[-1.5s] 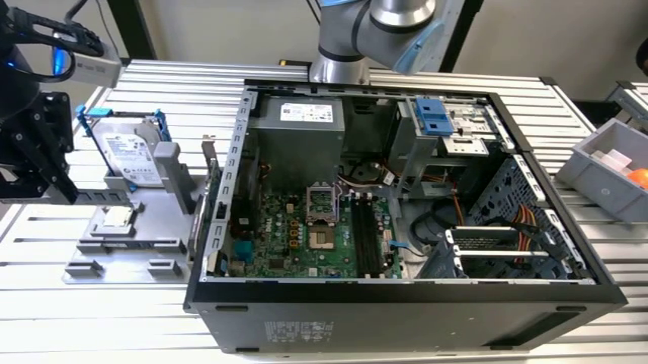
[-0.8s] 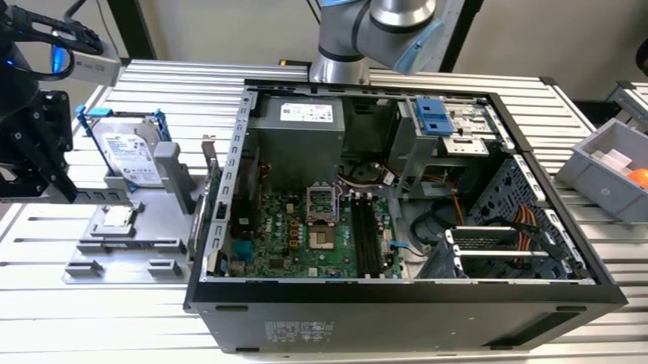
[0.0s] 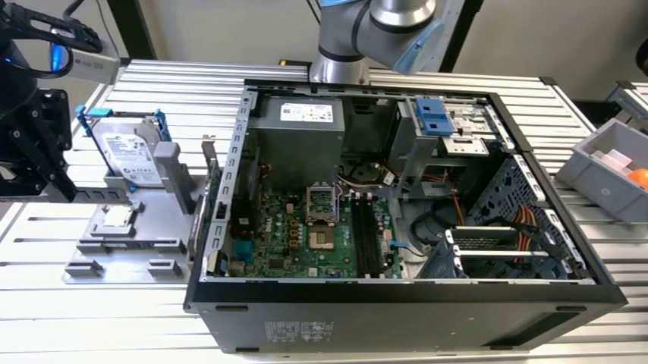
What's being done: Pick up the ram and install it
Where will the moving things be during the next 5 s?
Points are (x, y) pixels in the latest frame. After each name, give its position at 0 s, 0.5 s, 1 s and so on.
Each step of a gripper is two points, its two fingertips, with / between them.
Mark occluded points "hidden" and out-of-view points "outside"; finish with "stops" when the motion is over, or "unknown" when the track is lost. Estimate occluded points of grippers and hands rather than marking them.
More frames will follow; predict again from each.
RAM stick: (65, 195) (64, 195) (64, 194) (63, 193) (62, 192) (60, 189) (58, 187) (56, 186) (54, 184) stops
gripper: (65, 196)/(65, 196) (64, 195)/(64, 195) (64, 194)/(64, 194) (63, 194)/(63, 194) (62, 193)/(62, 193) (60, 191)/(60, 191) (58, 189)/(58, 189) (56, 187)/(56, 187) (53, 184)/(53, 184) stops

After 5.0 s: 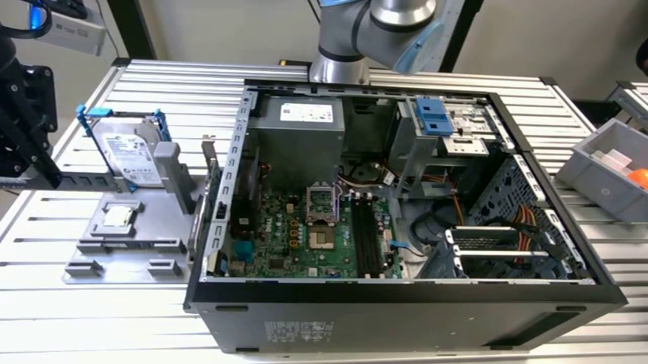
RAM stick: (51, 181) (58, 181) (66, 182) (74, 182) (86, 182) (101, 182) (116, 182) (132, 182) (147, 182) (163, 182) (183, 182)
gripper: (50, 182)/(50, 182) (50, 182)/(50, 182) (57, 182)/(57, 182) (72, 182)/(72, 182) (90, 182)/(90, 182) (106, 182)/(106, 182) (122, 183)/(122, 183) (138, 183)/(138, 183) (154, 183)/(154, 183) (171, 183)/(171, 183) (189, 183)/(189, 183)

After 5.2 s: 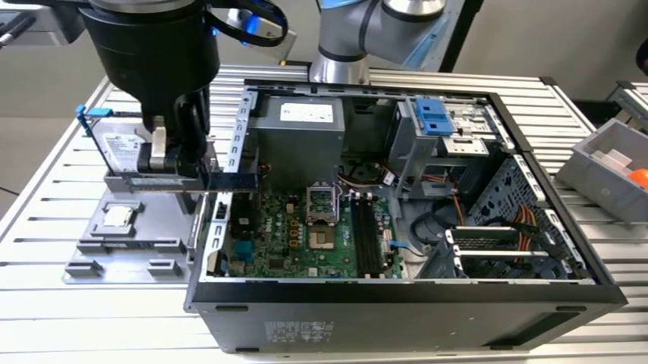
RAM stick: (190, 182) (207, 182) (226, 182) (246, 182) (266, 181) (284, 180) (303, 178) (320, 176) (336, 174) (349, 171) (358, 167)
gripper: (195, 183)/(195, 183) (213, 183)/(213, 183) (233, 183)/(233, 183) (253, 183)/(253, 183) (273, 183)/(273, 183) (292, 181)/(292, 181) (309, 180)/(309, 180) (327, 178)/(327, 178) (342, 176)/(342, 176) (353, 173)/(353, 173) (362, 169)/(362, 169)

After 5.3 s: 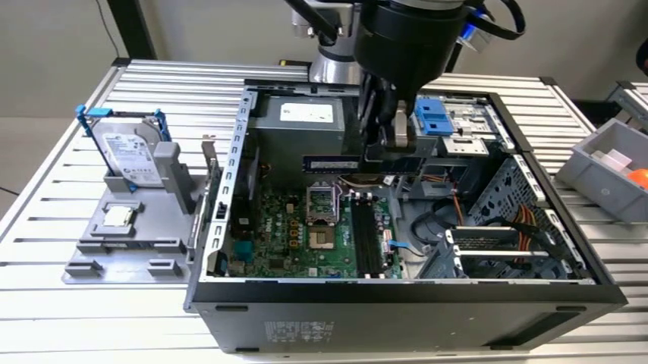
RAM stick: (362, 165) (368, 161) (374, 158) (379, 154) (385, 151) (388, 149) (391, 147) (394, 146) (397, 145) stops
gripper: (367, 167)/(367, 167) (375, 164)/(375, 164) (383, 158)/(383, 158) (387, 156)/(387, 156) (390, 154)/(390, 154) (389, 148)/(389, 148) (397, 146)/(397, 146) (401, 146)/(401, 146) stops

